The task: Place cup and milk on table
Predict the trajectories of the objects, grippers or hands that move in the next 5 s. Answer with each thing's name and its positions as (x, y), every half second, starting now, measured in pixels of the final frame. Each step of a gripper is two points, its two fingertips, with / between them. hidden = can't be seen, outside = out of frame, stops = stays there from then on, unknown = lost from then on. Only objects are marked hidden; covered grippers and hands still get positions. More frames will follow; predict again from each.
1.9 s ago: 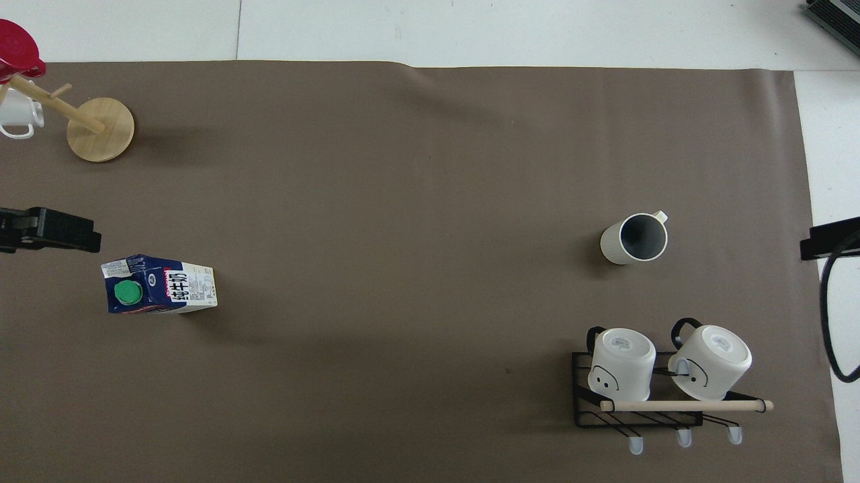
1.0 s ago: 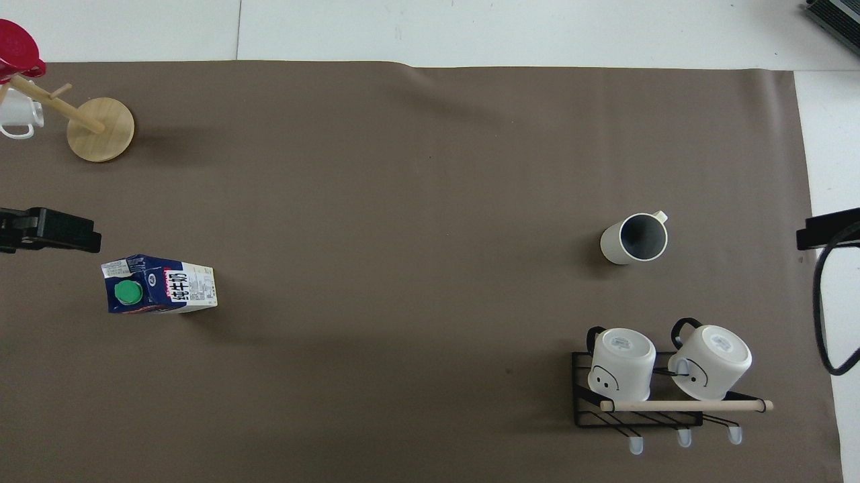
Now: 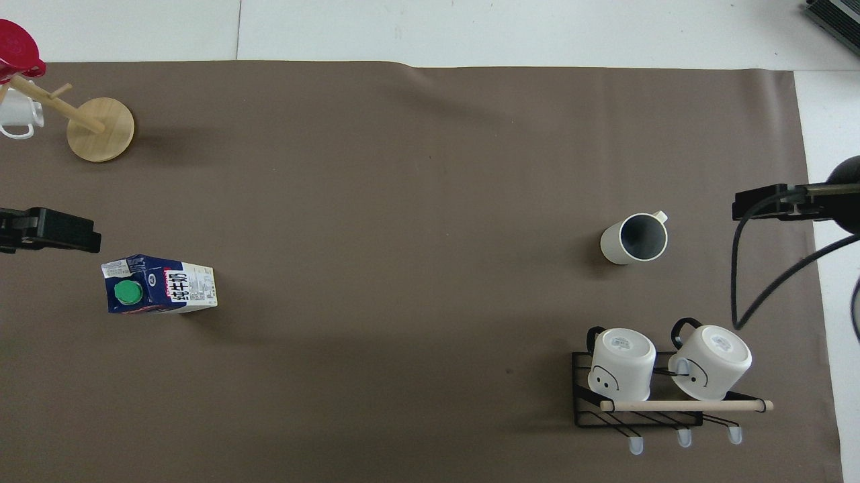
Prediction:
white cup with dark inside: (634, 239) (634, 239) (634, 239) (634, 239) (634, 239) (634, 238) (625, 232) (586, 226) (547, 227) (524, 236) hidden
robot's left gripper: (87, 241)/(7, 243) (87, 241)/(7, 243) (87, 241)/(6, 243) (87, 241)/(7, 243) (87, 241)/(6, 243) (87, 241)/(6, 243) (86, 241)/(6, 243) (87, 241)/(6, 243) (86, 241)/(6, 243) (94, 255)/(15, 256) (111, 250)/(37, 252)
robot's right gripper: (796, 205)/(721, 205) (706, 180)/(643, 182) (657, 205)/(604, 206) (649, 224)/(598, 225) (642, 223)/(594, 223) (619, 226)/(609, 226) (612, 218)/(610, 217) (582, 204)/(580, 203) (525, 217)/(523, 216) (464, 243)/(462, 242) (432, 248)/(430, 247)

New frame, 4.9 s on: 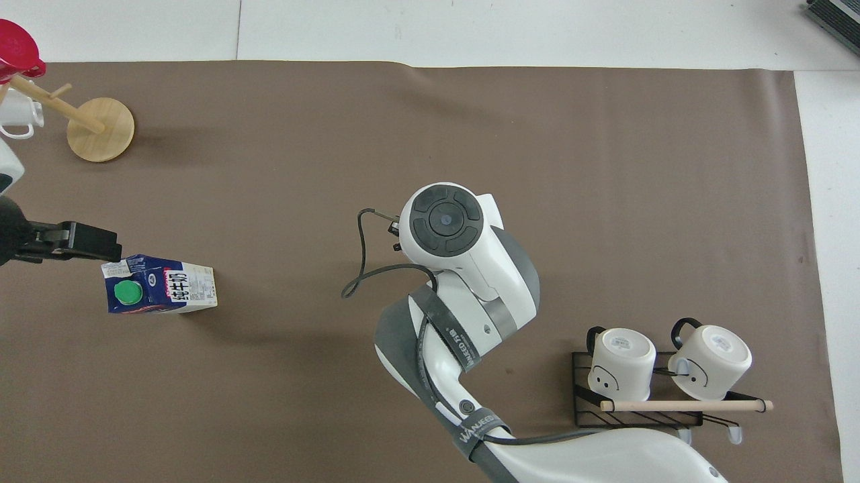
robot's left gripper: (109, 251)/(34, 253) (131, 250)/(62, 250) (133, 263)/(68, 264) (139, 281)/(75, 282) (146, 279)/(83, 280) (152, 279)/(91, 280) (155, 278)/(95, 279) (155, 278)/(99, 280) (155, 279)/(105, 280) (155, 280)/(109, 281) (153, 281)/(114, 281)
robot's right gripper: (432, 248)/(430, 247) (433, 251)/(431, 250) (434, 254)/(432, 253) (439, 257)/(425, 250) (454, 257)/(409, 235) (523, 229)/(469, 210) (654, 208)/(591, 196) (787, 227)/(717, 216) outside/(798, 240) outside/(813, 231) outside/(783, 234)

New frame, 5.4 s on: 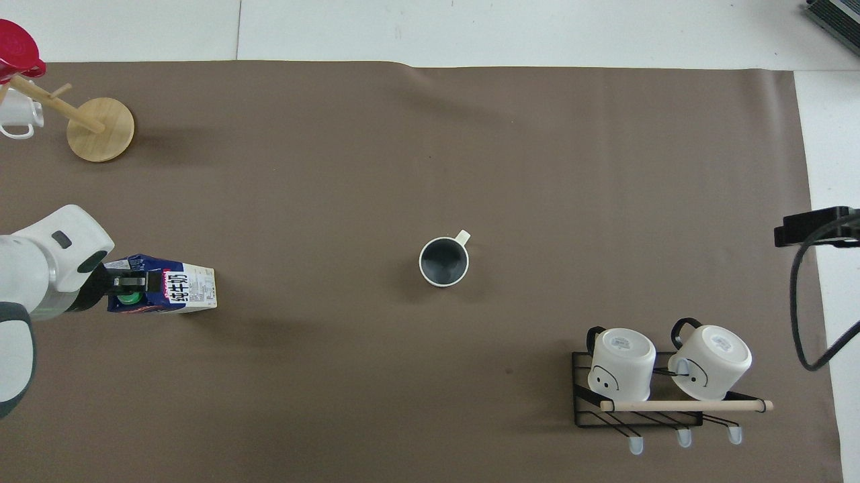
blue milk carton: (159, 284) (161, 280) (203, 271) (244, 262) (273, 255) (303, 254) (339, 257) (358, 261) (362, 259) stops
robot's left gripper: (151, 280)/(115, 281) (152, 276)/(116, 278) (200, 264)/(162, 265) (251, 255)/(214, 256) (274, 253)/(238, 254) (301, 246)/(267, 247) (351, 256)/(318, 257) (361, 256)/(328, 258) (363, 255)/(329, 257) (372, 255)/(327, 257) (383, 253)/(325, 258)
robot's right gripper: outside/(784, 237) outside/(786, 236) outside/(810, 239) outside/(813, 243) outside/(794, 252) outside/(793, 256) outside/(799, 258) stops

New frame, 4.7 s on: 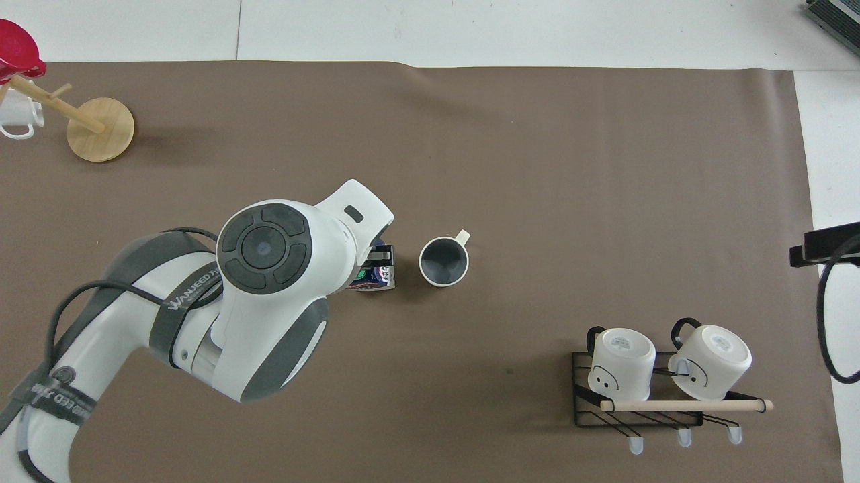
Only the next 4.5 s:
robot's left gripper: (376, 254)/(324, 258) (378, 250)/(318, 256) (318, 242)/(249, 251) (174, 238)/(95, 237) (103, 243)/(19, 245) (81, 253)/outside (88, 254)/(4, 259) (89, 254)/(4, 259) (87, 256)/(2, 261) (86, 263)/(1, 268)

